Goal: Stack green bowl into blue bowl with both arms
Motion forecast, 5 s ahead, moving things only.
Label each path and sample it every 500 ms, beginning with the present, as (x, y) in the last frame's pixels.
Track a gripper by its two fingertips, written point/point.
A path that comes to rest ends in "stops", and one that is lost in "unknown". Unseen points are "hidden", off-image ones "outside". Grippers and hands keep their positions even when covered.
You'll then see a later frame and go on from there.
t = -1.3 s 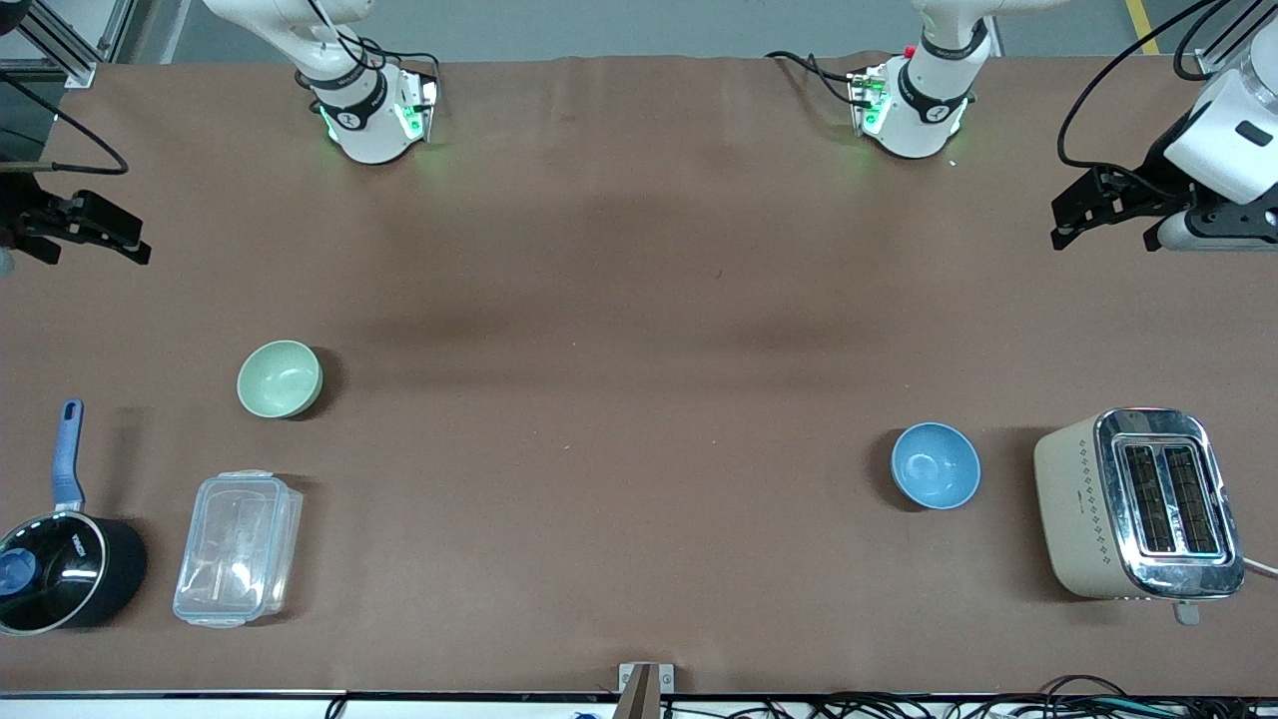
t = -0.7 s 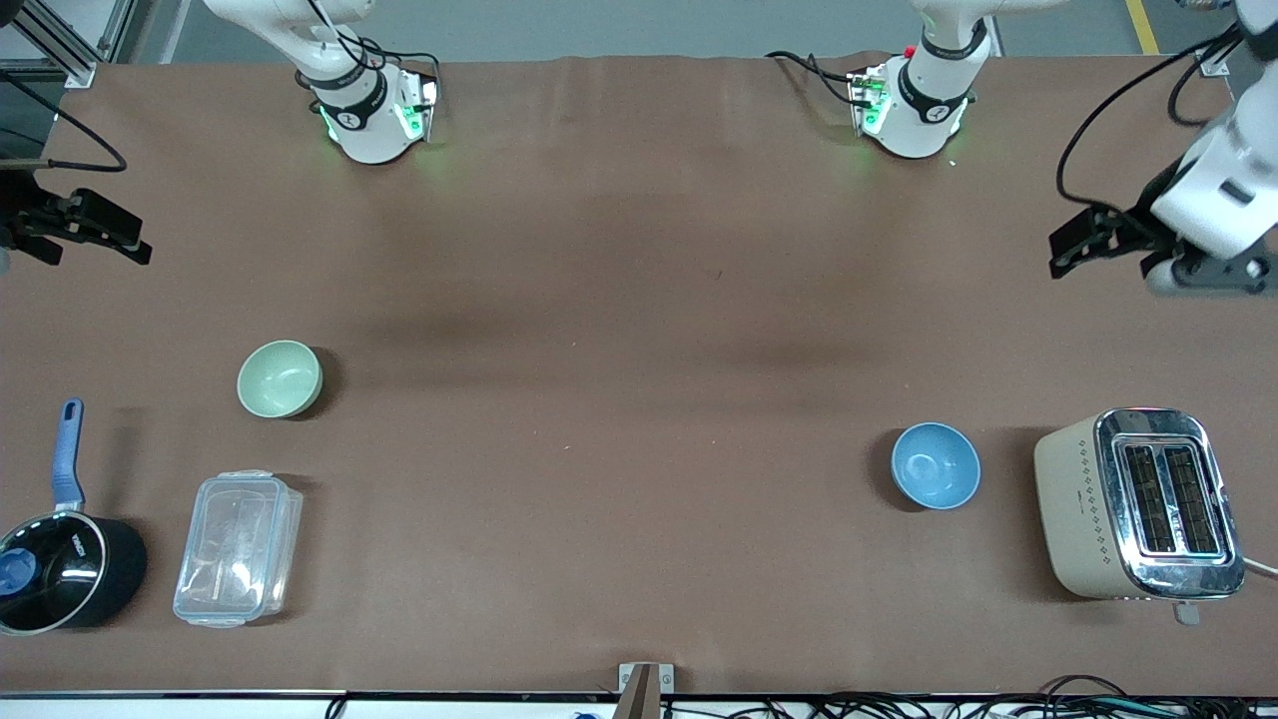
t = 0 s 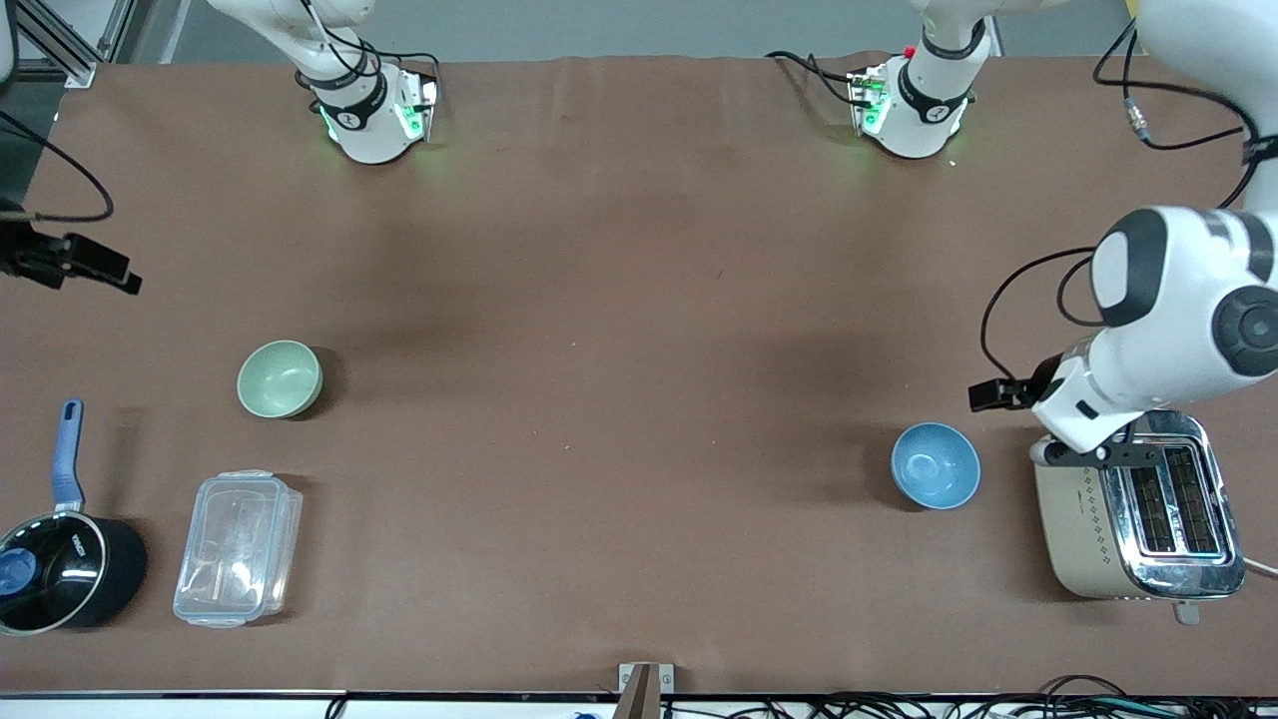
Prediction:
green bowl: (280, 379) (280, 379) (280, 379) (276, 380) (273, 381) (268, 379) (317, 360) (427, 349) (520, 348) (574, 351) (596, 346)
blue bowl: (934, 465) (934, 465) (934, 465) (835, 436) (731, 406) (632, 377) (601, 365) stops
robot's left gripper: (975, 408)/(1039, 408) (962, 450)/(1011, 450) (960, 462)/(985, 462) (954, 466)/(957, 466) (810, 429)/(813, 428) (668, 369)/(671, 369) (634, 355)/(637, 354) (625, 376)/(649, 370) (718, 426)/(779, 409) (905, 399)/(983, 386) (1015, 327)/(1102, 321)
robot's right gripper: (68, 285)/(138, 290) (146, 338)/(201, 342) (193, 359)/(237, 362) (232, 367)/(257, 369) (253, 378)/(256, 379) (234, 378)/(236, 378) (273, 358)/(275, 358) (390, 352)/(392, 352) (487, 346)/(489, 346) (552, 349)/(554, 349) (555, 346)/(558, 346)

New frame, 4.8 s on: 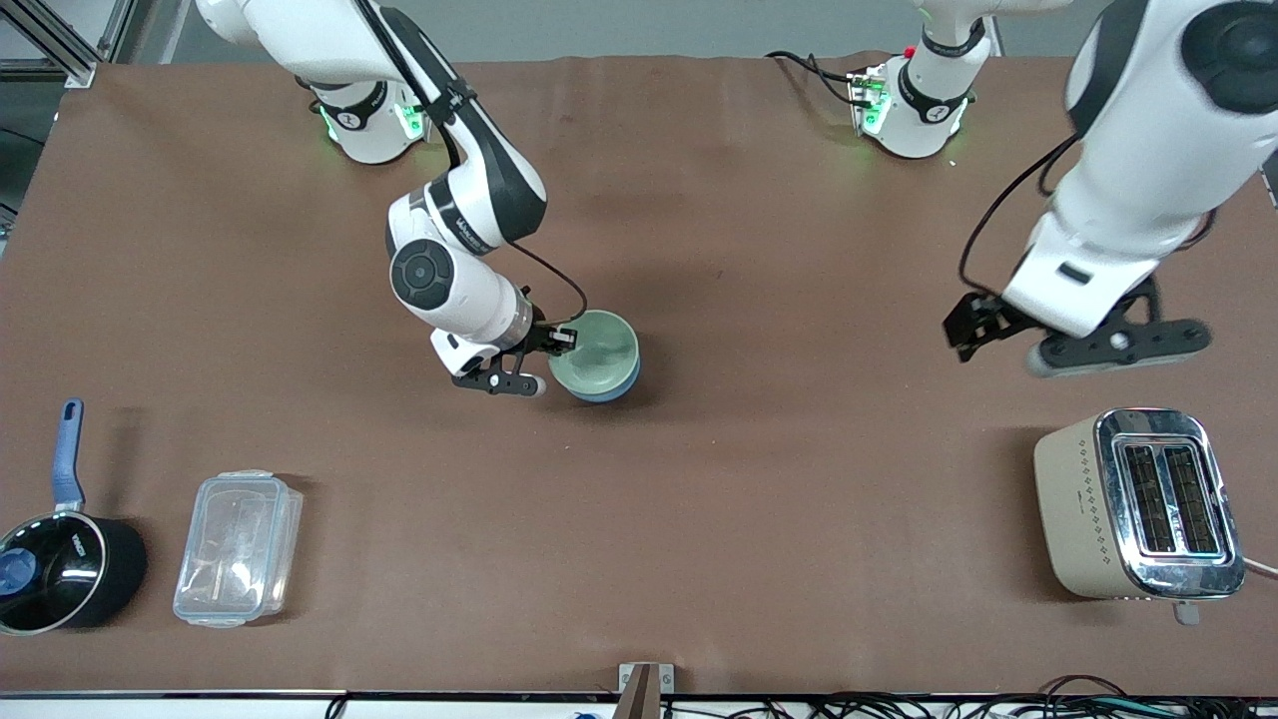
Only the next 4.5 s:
robot's left gripper: (966, 354)/(1051, 343) (1035, 309)/(1123, 304) (1055, 285)/(1144, 280) (1054, 253)/(1140, 250) (1057, 250)/(1142, 248) stops
robot's right gripper: (555, 349)/(557, 349) (563, 337)/(566, 337) (562, 343)/(564, 343) (560, 349)/(563, 350) (547, 347)/(575, 350) (467, 352)/(522, 361) (277, 360)/(339, 376) (120, 305)/(186, 314) outside/(73, 276) (6, 275)/(93, 282)

